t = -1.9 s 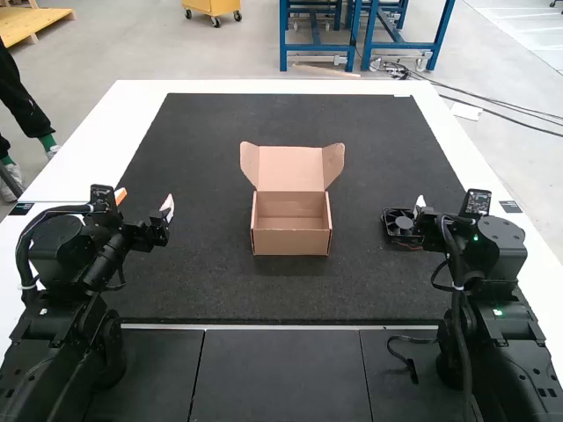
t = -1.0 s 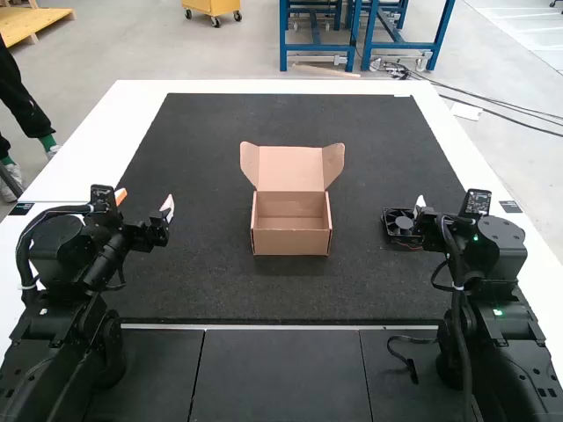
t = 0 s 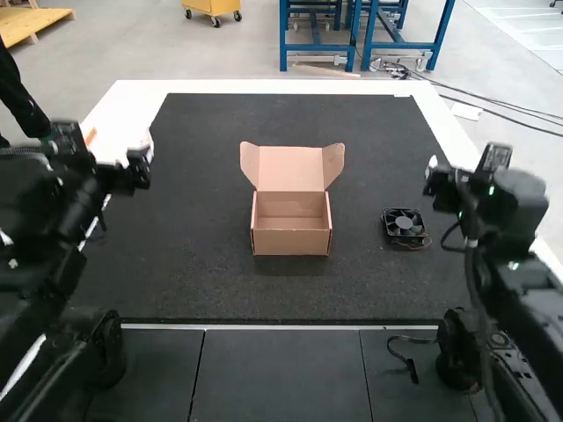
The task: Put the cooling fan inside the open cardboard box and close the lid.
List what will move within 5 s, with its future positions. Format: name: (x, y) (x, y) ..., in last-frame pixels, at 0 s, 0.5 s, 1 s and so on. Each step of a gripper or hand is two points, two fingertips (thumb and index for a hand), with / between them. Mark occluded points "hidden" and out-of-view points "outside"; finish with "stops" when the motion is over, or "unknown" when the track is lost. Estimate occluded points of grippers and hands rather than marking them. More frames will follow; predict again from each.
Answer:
left gripper: (148, 132)/(95, 128) (165, 109)/(115, 101) (207, 133)/(163, 119) (233, 168)/(194, 151) (238, 176)/(200, 158) (242, 176)/(206, 156) (247, 175)/(211, 155) (249, 174)/(214, 153) (249, 172)/(214, 151) (250, 170)/(215, 149) (250, 166)/(214, 146)
right gripper: (434, 156)/(483, 162) (433, 141)/(478, 148) (420, 152)/(465, 159) (413, 186)/(459, 190) (415, 203)/(459, 206) (415, 208)/(457, 211) (416, 213)/(455, 216) (416, 217)/(453, 221) (415, 221)/(452, 226) (414, 225)/(450, 230) (418, 225)/(434, 228)

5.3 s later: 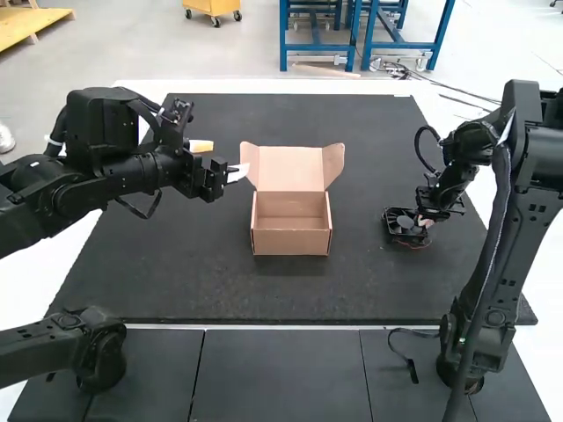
black cooling fan: (406, 225) (405, 222) (411, 181) (376, 171) (335, 174) (306, 178) (290, 180) (289, 184) (289, 193) (289, 205) (289, 210)
left gripper: (250, 164)/(214, 144) (246, 171)/(211, 150) (236, 200)/(201, 178) (229, 205)/(193, 182) (226, 207)/(190, 184) (224, 208)/(188, 184) (223, 208)/(186, 182) (223, 204)/(186, 178) (225, 200)/(187, 174) stops
right gripper: (420, 225)/(424, 227) (419, 222)/(423, 223) (428, 183)/(433, 186) (393, 172)/(398, 174) (352, 174)/(357, 176) (324, 177)/(329, 180) (307, 179)/(312, 182) (306, 182)/(311, 184) (305, 190)/(311, 192) (304, 202)/(310, 204) (304, 207)/(311, 210)

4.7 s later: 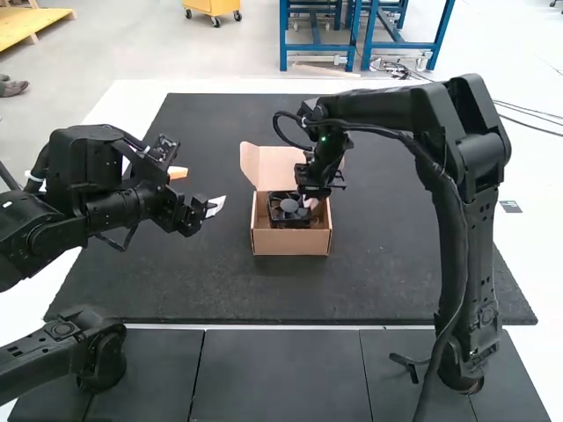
black cooling fan: (289, 209) (289, 210) (289, 217) (282, 224) stops
left gripper: (226, 196)/(188, 170) (226, 196)/(188, 170) (226, 195)/(188, 170) (225, 189)/(186, 164) (231, 178)/(193, 155) (238, 173)/(202, 151) (226, 156)/(210, 147) (224, 155)/(221, 152) (229, 153)/(226, 149) (234, 150)/(230, 147) (238, 149)/(234, 146)
right gripper: (304, 207)/(311, 209) (304, 207)/(311, 210) (304, 215)/(311, 217) (289, 207)/(318, 210) (302, 177)/(336, 180) (314, 154)/(352, 157) (324, 149)/(342, 152) (327, 146)/(331, 148) (325, 147)/(330, 148) stops

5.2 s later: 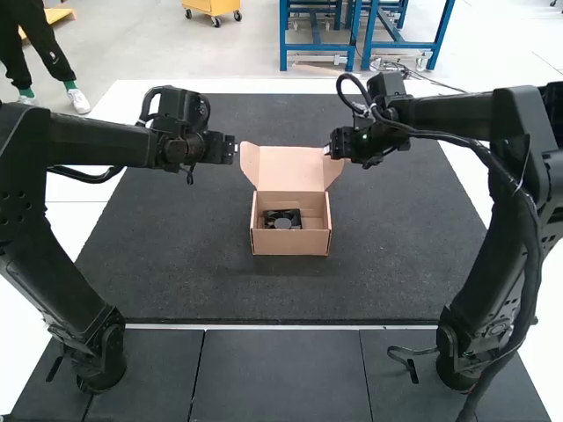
left gripper: (238, 149)/(235, 146) (244, 149)/(240, 147) (248, 154)/(244, 151) (250, 155)/(247, 152) (257, 155)/(253, 152) (259, 157)/(255, 154) (259, 159)/(255, 156) (259, 165)/(256, 162) (256, 172)/(254, 168) (262, 178)/(259, 175) (261, 190)/(258, 186)
right gripper: (324, 150)/(328, 152) (328, 149)/(333, 151) (331, 150)/(335, 151) (334, 150)/(338, 152) (336, 151)/(339, 153) (336, 156)/(340, 158) (330, 160)/(333, 161) (325, 168)/(328, 170) (326, 184)/(330, 186) (327, 193)/(331, 194) (326, 209)/(330, 211)
hand on the left: outside (32, 7)/(26, 11) outside outside outside (21, 27)/(23, 37) (26, 11)/(26, 19) outside outside (11, 7)/(8, 13) outside
hand on the right: outside outside outside (90, 20)/(95, 27) (128, 19)/(132, 27) (142, 22)/(147, 29) (131, 32)/(141, 42) (94, 23)/(105, 32) outside outside outside

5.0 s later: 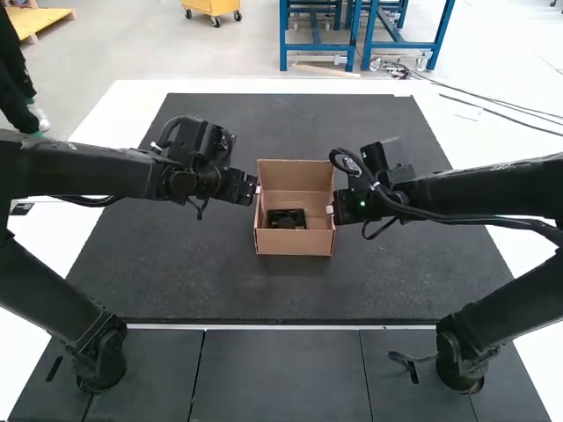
brown cardboard box: (295, 207) (295, 209) (295, 210) (295, 210) (295, 210) (295, 210) (295, 210) (295, 217) (295, 222) stops
left gripper: (261, 190)/(258, 186) (255, 202)/(252, 198) (251, 203)/(248, 200) (247, 194)/(245, 191) (257, 167)/(254, 163) (267, 148)/(265, 144) (284, 160)/(281, 157) (286, 174)/(284, 171) (284, 187)/(283, 183) (288, 201)/(287, 197) (288, 215)/(286, 212)
right gripper: (326, 209)/(330, 211) (323, 214)/(327, 215) (316, 212)/(319, 213) (321, 201)/(324, 203) (329, 187)/(332, 189) (335, 176)/(338, 179) (332, 177)/(335, 179) stops
hand on the right: outside outside outside outside outside outside outside outside outside (28, 26)/(39, 34) (15, 33)/(26, 41)

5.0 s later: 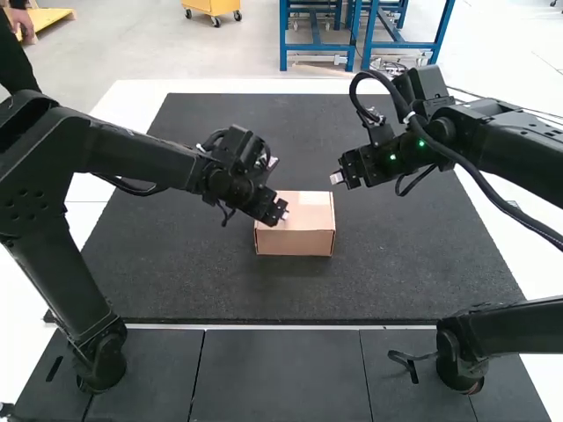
left gripper: (288, 215)/(286, 212) (289, 216)/(287, 213) (275, 171)/(273, 168) (236, 121)/(228, 116) (196, 95)/(163, 87) (188, 98)/(137, 89) (159, 105)/(100, 94) (127, 127)/(54, 111) (136, 154)/(69, 142) (147, 165)/(93, 162) (160, 184)/(112, 181)
right gripper: (331, 178)/(333, 180) (331, 180)/(333, 183) (344, 149)/(347, 151) (382, 107)/(390, 110) (434, 107)/(457, 113) (438, 134)/(484, 143) (435, 147)/(484, 154) (427, 159)/(470, 165) (433, 150)/(482, 154) (417, 161)/(466, 159) (414, 173)/(461, 174)

